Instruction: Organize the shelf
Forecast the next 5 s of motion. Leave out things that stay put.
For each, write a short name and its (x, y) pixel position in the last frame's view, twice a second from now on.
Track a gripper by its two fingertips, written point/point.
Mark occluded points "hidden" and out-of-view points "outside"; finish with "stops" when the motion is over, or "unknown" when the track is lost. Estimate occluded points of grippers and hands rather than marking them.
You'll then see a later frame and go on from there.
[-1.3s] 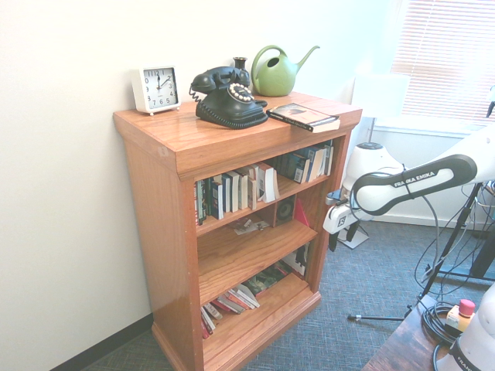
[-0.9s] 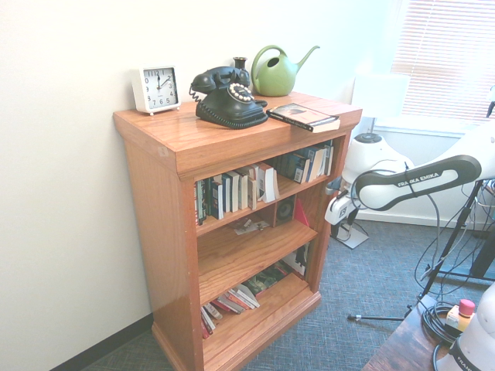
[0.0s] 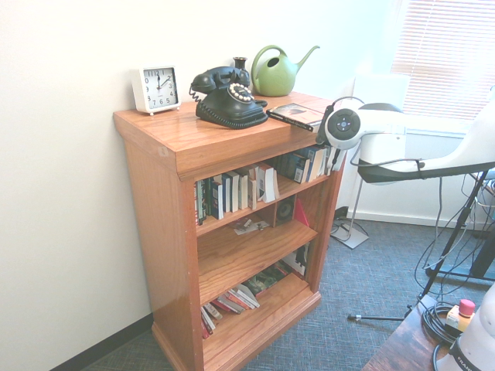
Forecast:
black paperback book with orange cover picture: (303, 117) (303, 117) (303, 117) (303, 117) (303, 117) (303, 116) (304, 113) (322, 110) (346, 135) (344, 166) (325, 183)
robot gripper: (326, 163)/(333, 143) (319, 153)/(326, 132) (312, 143)/(319, 120) (309, 139)/(315, 115) (310, 133)/(314, 117) (311, 127)/(313, 118) (311, 120)/(313, 112) (330, 116)/(334, 108) (355, 143)/(360, 137) (352, 173)/(358, 168) (334, 190)/(339, 184)

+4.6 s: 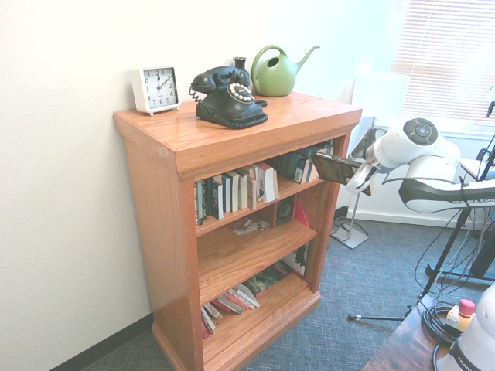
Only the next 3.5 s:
black paperback book with orange cover picture: (341, 172) (321, 185) (309, 185) (296, 185) (289, 183) (284, 181) stops
robot gripper: (350, 179)/(355, 173) (329, 192)/(335, 187) (316, 191)/(321, 186) (302, 189)/(307, 185) (293, 187)/(299, 183) (288, 184)/(293, 181) (279, 187)/(295, 176) (281, 193)/(301, 180)

